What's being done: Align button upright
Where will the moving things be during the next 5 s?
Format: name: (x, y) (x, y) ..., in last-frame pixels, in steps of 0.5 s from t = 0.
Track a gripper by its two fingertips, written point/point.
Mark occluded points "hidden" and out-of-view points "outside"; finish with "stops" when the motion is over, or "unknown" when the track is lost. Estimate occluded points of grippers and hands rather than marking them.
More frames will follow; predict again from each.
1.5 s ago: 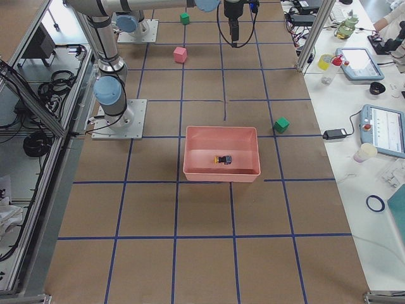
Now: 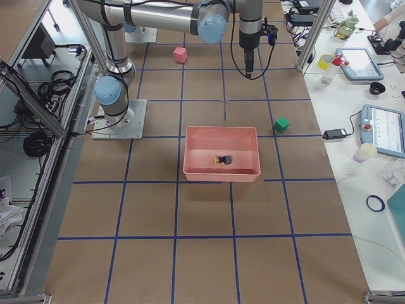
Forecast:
robot's right gripper: (248, 64)/(248, 77) (248, 103)/(246, 118) (237, 127)/(233, 142) (231, 134)/(227, 149) (230, 136)/(226, 151) (228, 141)/(224, 157) (231, 147)/(228, 163) (230, 146)/(228, 162) (229, 146)/(227, 163) stops

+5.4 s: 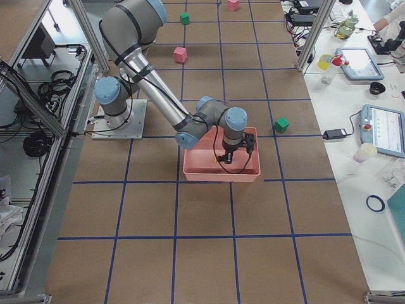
yellow-capped black push button: (223, 160) (225, 158) (228, 147) (233, 131) (235, 102) (235, 67) (233, 59) (229, 59) (227, 61) (224, 63) (223, 64)
robot's right gripper: (228, 151)/(227, 163) (230, 155)/(229, 161) (232, 149)/(232, 157) (238, 130)/(239, 138) (245, 89)/(246, 96) (242, 58)/(242, 64) (237, 53)/(236, 58) (233, 56)/(232, 61) (232, 59)/(231, 64) (229, 61)/(229, 65) (228, 62)/(227, 67)

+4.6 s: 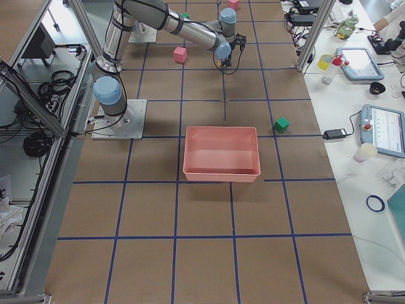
robot's left gripper: outside outside outside outside (223, 2)/(223, 10) (221, 23)/(220, 32) (217, 40)/(216, 49) (215, 48)/(215, 57) (216, 52)/(216, 60) (217, 54)/(218, 61) (219, 57)/(219, 64)
robot's right gripper: (229, 61)/(228, 65) (227, 61)/(226, 67) (229, 52)/(227, 63) (233, 48)/(232, 60) (225, 43)/(225, 55) (222, 40)/(223, 53) (222, 42)/(223, 55) stops

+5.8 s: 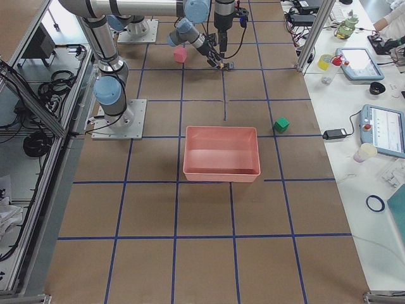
yellow-capped black push button: (227, 66) (227, 66) (227, 66) (227, 66) (229, 64) (230, 59) (226, 54) (223, 56) (221, 58) (221, 61) (222, 63)
robot's left gripper: (221, 60)/(221, 67) (223, 57)/(223, 65) (225, 60)/(225, 67) (225, 62)/(225, 68) (226, 64)/(226, 67) (230, 57)/(231, 60) (225, 51)/(227, 53) (218, 54)/(222, 55) (224, 56)/(228, 56) (223, 59)/(227, 60) (220, 61)/(225, 62)

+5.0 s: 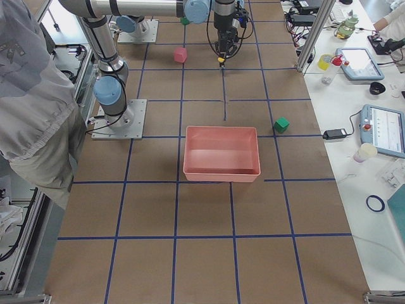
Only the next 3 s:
robot's left gripper: (220, 60)/(225, 61) (220, 62)/(225, 63) (222, 49)/(235, 51) (219, 25)/(230, 29) (207, 2)/(211, 9) outside outside

